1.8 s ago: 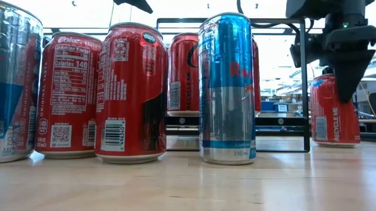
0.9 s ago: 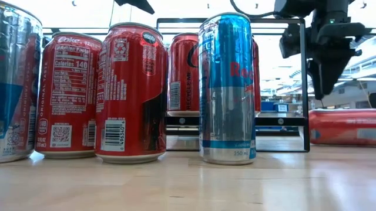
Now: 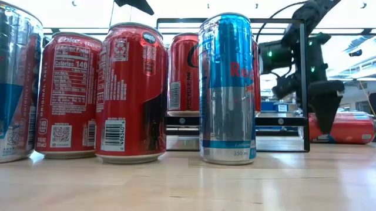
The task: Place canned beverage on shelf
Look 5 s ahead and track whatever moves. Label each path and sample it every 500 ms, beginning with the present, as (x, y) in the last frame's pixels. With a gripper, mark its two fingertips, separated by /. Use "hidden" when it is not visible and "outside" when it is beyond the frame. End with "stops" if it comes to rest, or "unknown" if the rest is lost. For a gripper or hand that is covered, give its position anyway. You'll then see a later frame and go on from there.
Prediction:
red Coca-Cola can: (338, 128) (324, 118) (272, 84) hidden hidden hidden hidden hidden hidden hidden hidden
robot's right gripper: (324, 135)/(316, 134) (309, 130)/(306, 132) (248, 69)/(251, 80) (224, 59)/(228, 72) (223, 70)/(228, 82) (223, 81)/(227, 89) (226, 83)/(227, 94) (242, 72)/(239, 86) (257, 55)/(249, 71) (258, 45)/(248, 62) (246, 52)/(233, 65)

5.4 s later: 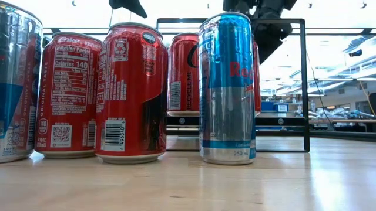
robot's right gripper: (247, 74)/(235, 83) (238, 77)/(240, 88) (235, 77)/(246, 87) (237, 75)/(247, 87) (254, 61)/(249, 74) (255, 59)/(234, 65) (245, 59)/(232, 68) (247, 62)/(238, 74) (236, 65)/(240, 76) (245, 64)/(248, 78) (249, 54)/(230, 63)

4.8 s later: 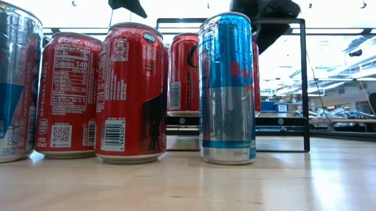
robot's right gripper: (252, 59)/(238, 69) (240, 48)/(221, 58) (237, 60)/(219, 70) (228, 61)/(225, 73) (223, 63)/(233, 75) (225, 60)/(235, 74) (222, 49)/(228, 65) (246, 51)/(229, 62) (245, 61)/(227, 69) (238, 65)/(231, 73) (232, 61)/(240, 74)

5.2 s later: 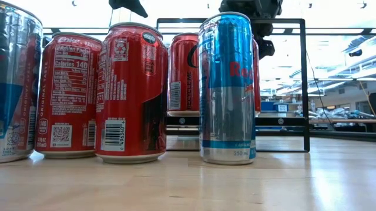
blue and silver Red Bull can: (12, 81) (12, 81) (12, 81) (12, 81) (12, 81) (12, 81) (12, 81) (12, 81) (12, 81) (29, 70) (50, 56)
robot's left gripper: (148, 17)/outside (148, 17)/outside (148, 19)/outside (156, 41)/(160, 29) (147, 12)/outside outside outside (52, 0)/outside (41, 30)/outside (27, 67)/outside (26, 71)/(5, 63)
robot's right gripper: (231, 60)/(242, 74) (231, 60)/(242, 76) (225, 50)/(235, 67) (240, 27)/(245, 44) (255, 13)/(260, 30) (253, 16)/(258, 31) (252, 16)/(257, 31) (251, 16)/(257, 30) (249, 13)/(254, 28) stops

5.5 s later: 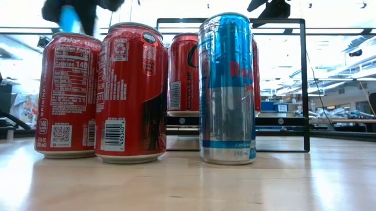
blue and silver Red Bull can: (70, 42) hidden (168, 69) hidden hidden hidden hidden hidden hidden hidden hidden
robot's left gripper: (79, 50)/(89, 40) (139, 64)/(155, 54) (171, 61)/(184, 51) (180, 76)/(194, 71) (186, 76)/(199, 71) (189, 85)/(201, 82) (191, 86)/(206, 81) (202, 73)/(210, 66) (207, 63)/(204, 55) (207, 67)/(201, 57) (209, 65)/(200, 57)
robot's right gripper: (248, 11)/(253, 27) (248, 12)/(253, 27) (249, 17)/(253, 31) (244, 20)/(248, 31) (246, 23)/(250, 34) (246, 22)/(249, 33) (245, 22)/(249, 33) (245, 22)/(249, 33) (258, 17)/(261, 29) (251, 22)/(258, 33) (249, 21)/(256, 32)

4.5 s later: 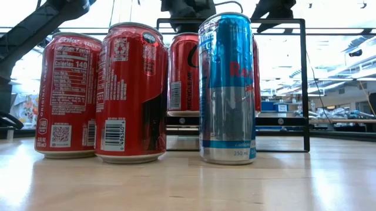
robot's left gripper: (207, 67)/(201, 57) (209, 65)/(200, 57) (206, 68)/(198, 63) (200, 70)/(194, 64) (201, 79)/(195, 74) (194, 80)/(197, 74) (187, 80)/(202, 75) (182, 77)/(201, 74) (180, 76)/(200, 74) (184, 75)/(207, 72) (180, 34)/(199, 20)
robot's right gripper: (251, 22)/(258, 33) (249, 21)/(256, 32) (249, 21)/(255, 32) (249, 21)/(255, 31) (249, 20)/(255, 31) (249, 20)/(255, 31) (249, 20)/(255, 31) (247, 12)/(251, 24) (245, 8)/(249, 22) (246, 7)/(249, 21) outside/(250, 16)

